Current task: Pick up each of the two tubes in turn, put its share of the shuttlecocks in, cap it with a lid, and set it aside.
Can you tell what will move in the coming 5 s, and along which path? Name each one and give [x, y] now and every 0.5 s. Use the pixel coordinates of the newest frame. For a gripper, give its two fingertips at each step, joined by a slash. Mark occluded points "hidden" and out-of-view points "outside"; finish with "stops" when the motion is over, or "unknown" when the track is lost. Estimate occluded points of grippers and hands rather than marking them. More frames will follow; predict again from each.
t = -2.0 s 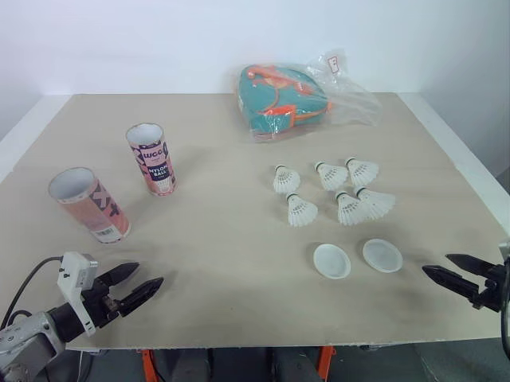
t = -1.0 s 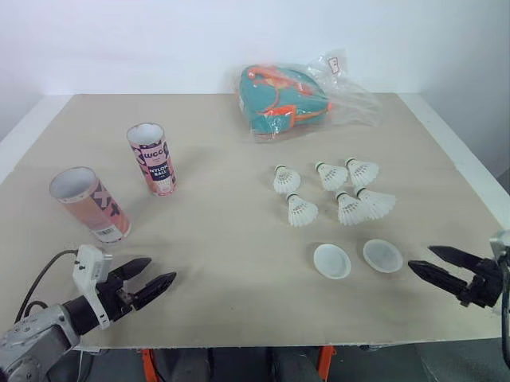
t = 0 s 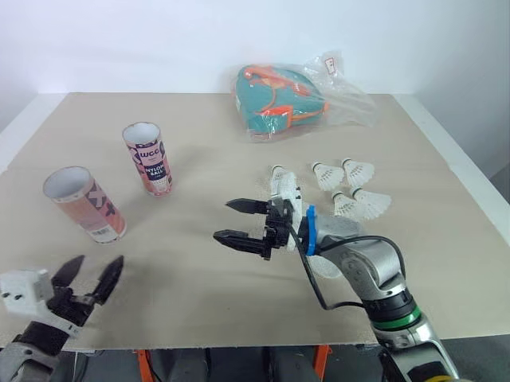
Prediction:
pink shuttlecock tube: [85, 205] [81, 205] [89, 197] [95, 193] [99, 189] [102, 185] [113, 200] [123, 215] [135, 226] [143, 227] [147, 227]
left gripper: [84, 255]/[123, 255] [69, 239]/[109, 237] [93, 226]/[127, 224] [98, 217]/[132, 215] [101, 210]/[134, 207] [104, 202]/[136, 200] [113, 212]/[136, 223] [122, 221]/[135, 245] [129, 227]/[135, 258] [134, 227]/[140, 259] [139, 227]/[144, 259]
right gripper: [226, 204]/[213, 235] [227, 208]/[214, 237] [244, 204]/[228, 231] [253, 205]/[236, 232] [253, 206]/[237, 234] [253, 207]/[238, 236] [265, 211]/[250, 237] [277, 214]/[261, 239] [289, 206]/[264, 222] [293, 202]/[265, 215] [298, 202]/[270, 210]

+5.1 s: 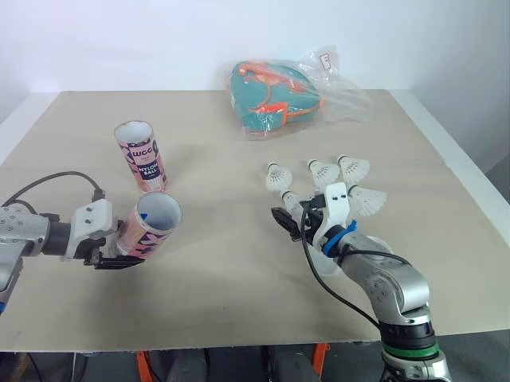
pink shuttlecock tube: [148, 227] [145, 234] [146, 235] [147, 236] [151, 235] [154, 234] [160, 234] [168, 236] [169, 236] stops
white shuttlecock: [296, 207] [299, 200] [280, 197] [248, 197] [196, 199] [169, 218] hidden hidden hidden hidden hidden
left gripper: [139, 227]/[145, 259] [136, 232]/[141, 267] [137, 234]/[142, 268] [138, 234]/[143, 269] [141, 233]/[145, 268] [144, 233]/[148, 267] [150, 234]/[153, 267] [159, 236]/[161, 270] [160, 236]/[162, 270] [162, 237]/[164, 271] [164, 237]/[166, 272]
right gripper: [300, 202]/[271, 208] [301, 202]/[275, 206] [286, 204]/[273, 208] [259, 204]/[255, 209] [215, 202]/[211, 209] [178, 197]/[183, 229] [215, 160]/[207, 194] [259, 172]/[242, 194] [269, 182]/[250, 198] [273, 179]/[254, 193] [275, 174]/[262, 186]

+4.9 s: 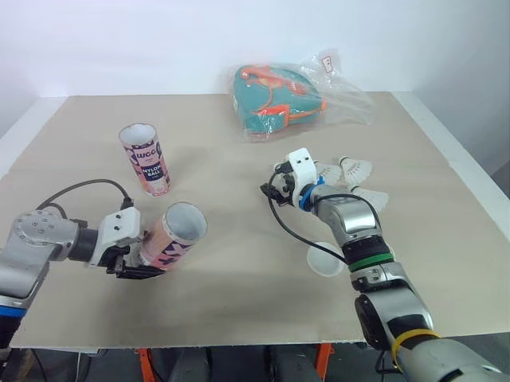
pink shuttlecock tube: [172, 237] [174, 238] [175, 239] [175, 239] [176, 239] [178, 238] [180, 239] stops
white shuttlecock: [280, 178] [273, 172] [243, 184] [221, 181] [204, 209] [186, 230] [188, 231] [190, 230] stops
left gripper: [163, 237]/[166, 271] [165, 239]/[167, 273] [167, 240]/[169, 274] [167, 240]/[169, 274] [167, 239]/[169, 273] [169, 239]/[172, 272] [171, 240]/[173, 274] [174, 240]/[175, 273] stops
right gripper: [276, 174]/[261, 187] [274, 177]/[269, 182] [251, 192]/[246, 196] [236, 189]/[231, 197] [221, 206]/[218, 220] [231, 197]/[233, 231] [330, 204]/[315, 224] [345, 210]/[326, 224] [348, 209]/[327, 220] [342, 213]/[320, 222] [343, 210]/[322, 219]

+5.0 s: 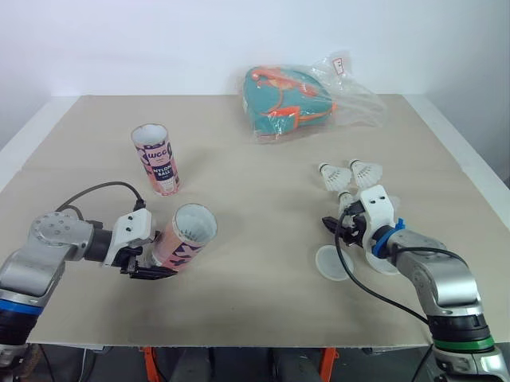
pink shuttlecock tube: [183, 238] [184, 238] [185, 238] [186, 238] [186, 237] [187, 237] [187, 237] [187, 237] [189, 236] [202, 232] [198, 231]
white shuttlecock: [348, 208] [340, 201] [326, 201] [287, 208] [242, 217] [197, 225] [197, 225] [197, 225] [198, 224] [212, 220] hidden
white shuttlecock: [334, 177] [331, 177] [313, 174] hidden hidden hidden hidden [301, 163] [303, 163] [301, 161] hidden
left gripper: [176, 239]/[178, 272] [177, 239]/[178, 272] [178, 239]/[179, 272] [178, 238]/[180, 272] [179, 238]/[181, 271] [180, 237]/[182, 271] [180, 237]/[182, 271] [180, 237]/[182, 271] [182, 236]/[182, 270] [194, 232]/[193, 266] [193, 231]/[192, 265]
right gripper: [343, 210]/[322, 219] [337, 211]/[329, 216] [329, 213]/[324, 216] [300, 206]/[299, 223] [266, 197]/[270, 231] [233, 189]/[241, 240] [249, 181]/[249, 225] [263, 185]/[257, 216] [234, 213]/[233, 218] [229, 211]/[229, 216] [204, 221]/[205, 225]

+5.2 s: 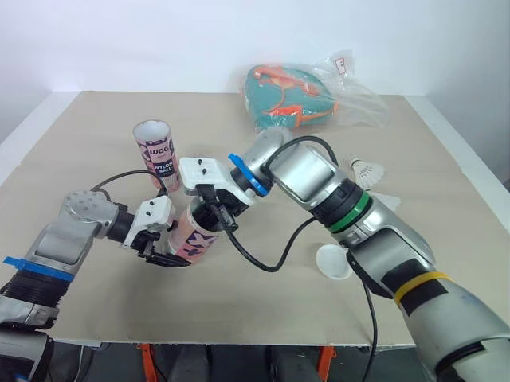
pink shuttlecock tube: [197, 231] [200, 230] [213, 228] [229, 229] [248, 238] [252, 236] stops
white shuttlecock: hidden [206, 222] [218, 218] [230, 218] [249, 231] [253, 228] [256, 226] [257, 227] [255, 227] [255, 227] hidden
white round lid: [335, 262] [335, 262] [335, 263] [331, 261] [331, 261] [334, 262] [328, 247] [297, 217] [262, 208] [256, 212] [257, 219]
left gripper: [192, 231]/[191, 264] [193, 231]/[193, 264] [210, 230]/[213, 263] [230, 234]/[237, 265] [249, 241]/[257, 272] [252, 239]/[261, 270] [255, 238]/[263, 268] [255, 237]/[263, 269] [254, 237]/[262, 269] [253, 237]/[260, 269] [251, 238]/[257, 270]
right gripper: [194, 224]/[195, 228] [202, 217]/[203, 222] [256, 192]/[256, 202] [319, 210]/[315, 241] [333, 232]/[331, 256] [331, 240]/[330, 253] [323, 227]/[322, 234] [290, 196]/[289, 202] [250, 188]/[251, 194] [242, 191]/[243, 198] [242, 198]/[244, 204]

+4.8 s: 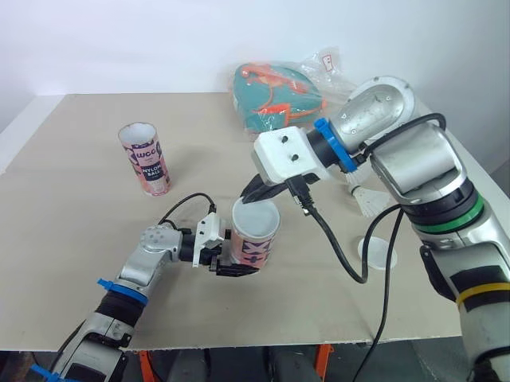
pink shuttlecock tube: [253, 234] [252, 235] [249, 234] [249, 234] [249, 234] [247, 234] [242, 228] [237, 224] [234, 224] [235, 224] [226, 224]
white round lid: [256, 216] [255, 220] [250, 217] [250, 219] [250, 219] [248, 216] [242, 211] [237, 206] [234, 205] [234, 206] [226, 207]
left gripper: [253, 238]/[259, 270] [250, 239]/[256, 271] [249, 239]/[255, 271] [249, 239]/[255, 271] [249, 239]/[255, 271] [248, 239]/[255, 269] [243, 233]/[251, 263] [234, 230]/[243, 259] [205, 230]/[213, 258] [182, 222]/[190, 253] [179, 211]/[190, 244]
right gripper: [241, 196]/[242, 202] [239, 194]/[245, 209] [227, 182]/[243, 216] [255, 197]/[257, 203] [244, 218]/[246, 223] [237, 201]/[245, 220] [270, 200]/[271, 231] [293, 204]/[288, 242] [274, 222]/[267, 256] [245, 218]/[239, 253] [232, 216]/[226, 251]

